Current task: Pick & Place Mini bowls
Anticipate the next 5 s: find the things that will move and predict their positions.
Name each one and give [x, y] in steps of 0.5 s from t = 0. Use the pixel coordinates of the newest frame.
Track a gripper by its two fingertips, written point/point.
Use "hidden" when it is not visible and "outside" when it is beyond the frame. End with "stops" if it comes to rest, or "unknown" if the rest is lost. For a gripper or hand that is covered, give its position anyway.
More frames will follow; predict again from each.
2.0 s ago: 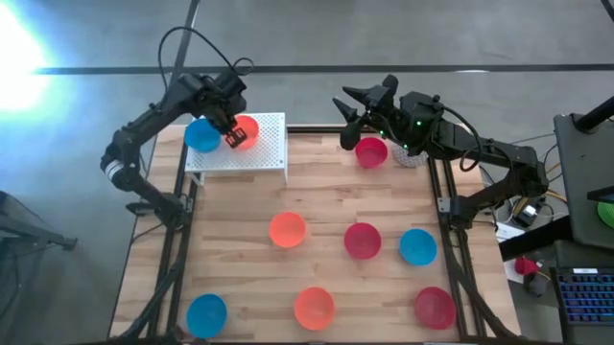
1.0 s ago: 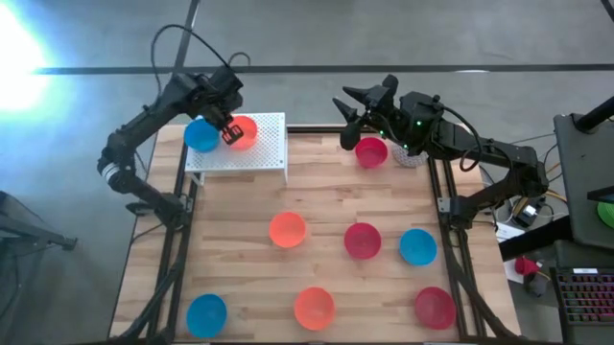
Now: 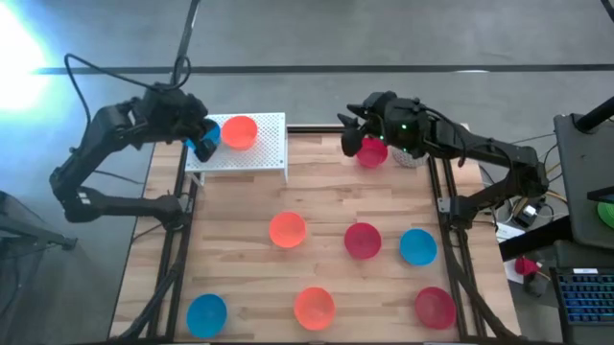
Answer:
crimson mini bowl: [370, 152] [370, 152] [370, 152] [370, 152] [370, 152] [369, 153] [365, 155] [361, 158] [352, 154] [340, 134] [327, 127]
robot's left gripper: [215, 125]/[215, 125] [219, 127]/[219, 127] [221, 125]/[221, 125] [221, 126]/[221, 126] [222, 127]/[222, 127] [223, 129]/[223, 129] [224, 129]/[224, 129] [223, 129]/[223, 129] [224, 129]/[224, 129] [224, 128]/[224, 129] [236, 125]/[240, 132]
robot's right gripper: [339, 115]/[347, 108] [356, 127]/[366, 124] [369, 156]/[379, 155] [379, 164]/[389, 163] [377, 163]/[387, 163] [373, 163]/[382, 165] [374, 164]/[383, 166] [374, 164]/[374, 164] [366, 154]/[366, 154] [354, 130]/[354, 130] [342, 120]/[342, 120]

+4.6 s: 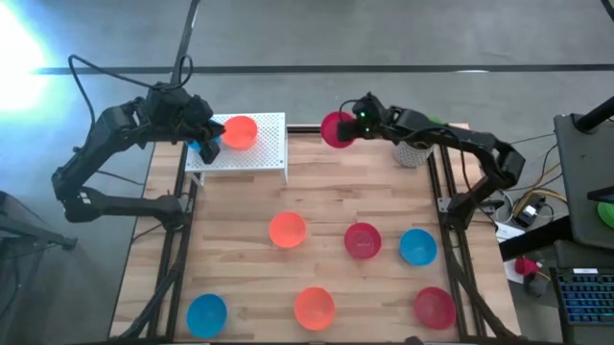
crimson mini bowl: [338, 129] [324, 127] [313, 125] [312, 126] [314, 124] [312, 121] [310, 120] [308, 120] [305, 120] [297, 121] [283, 122]
robot's left gripper: [224, 127]/[225, 130] [243, 124]/[247, 132] [278, 118]/[281, 125] [289, 113]/[293, 120] [291, 112]/[296, 118] [295, 109]/[300, 116] [295, 106]/[300, 112] [296, 107]/[296, 107] [296, 109]/[296, 109] [285, 103]/[285, 103] [271, 103]/[271, 104]
robot's right gripper: [352, 127]/[352, 127] [341, 119]/[341, 119] [325, 114]/[325, 113] [324, 115]/[324, 115] [327, 111]/[327, 111] [327, 110]/[327, 110] [326, 109]/[326, 109] [326, 109]/[326, 109] [322, 111]/[327, 107] [328, 108]/[335, 103] [339, 109]/[345, 104]

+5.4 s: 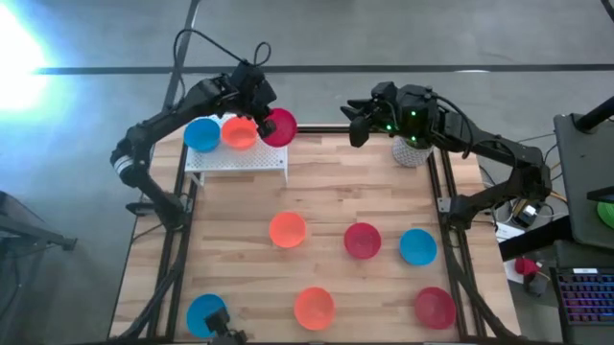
robot's left gripper: [271, 112]/[271, 112] [270, 115]/[270, 115] [269, 116]/[269, 116] [265, 114]/[265, 114] [265, 114]/[265, 114] [265, 114]/[265, 114] [264, 112]/[266, 116] [272, 118]/[273, 123] [263, 127]/[264, 131] [256, 125]/[258, 129] [248, 122]/[250, 126]

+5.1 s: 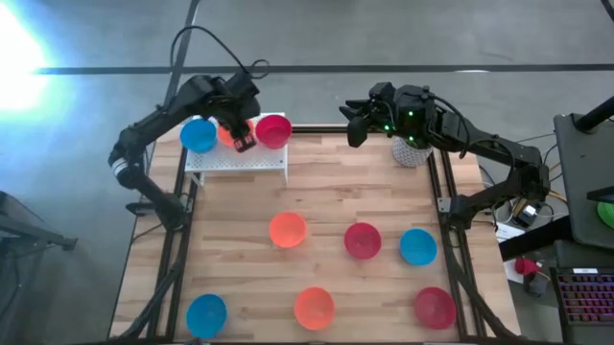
robot's left gripper: [243, 128]/[245, 132] [225, 170]/[226, 174] [204, 222]/[203, 226] [208, 261]/[206, 265] [209, 289]/[207, 293] [215, 290]/[213, 294] [220, 296]/[218, 301] [215, 299]/[213, 304] [207, 304]/[205, 309] [206, 296]/[205, 301] [214, 291]/[214, 296]
robot's right gripper: [340, 108]/[345, 104] [339, 110]/[344, 105] [333, 125]/[336, 119] [333, 127]/[336, 120] [333, 127]/[335, 120] [332, 135]/[333, 128] stops

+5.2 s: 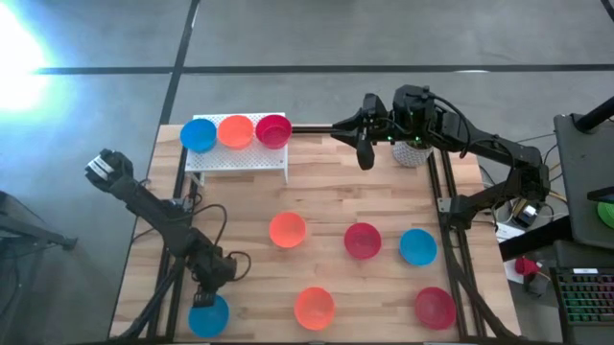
blue mini bowl: [208, 315] [208, 315] [208, 315] [210, 312] [220, 310] [248, 266] [244, 205] [214, 150] [183, 124] [183, 122] [191, 124]
robot's left gripper: [216, 291]/[215, 296] [211, 293]/[210, 297] [217, 297]/[216, 302] [215, 298]/[215, 299] [221, 297]/[221, 298] [240, 261]/[240, 261] [235, 203]/[235, 203] [203, 147]/[203, 147] [172, 124]/[172, 124] [182, 123]/[182, 123] [180, 119]/[180, 119]

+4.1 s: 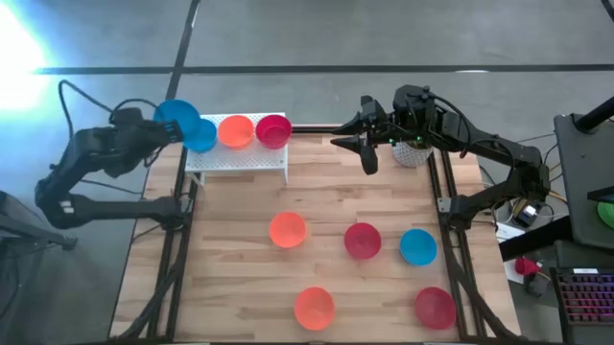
blue mini bowl: [177, 121] [184, 122] [192, 124] [199, 126] [199, 129] [200, 132] stops
robot's left gripper: [169, 123]/[169, 123] [183, 124]/[183, 124] [180, 119]/[180, 119] [180, 122]/[180, 122] [182, 126]/[182, 126] [181, 126]/[183, 126] [179, 123]/[183, 123] [174, 114]/[177, 114] [176, 124]/[176, 124] [205, 137]/[205, 137] [221, 148]/[221, 148]

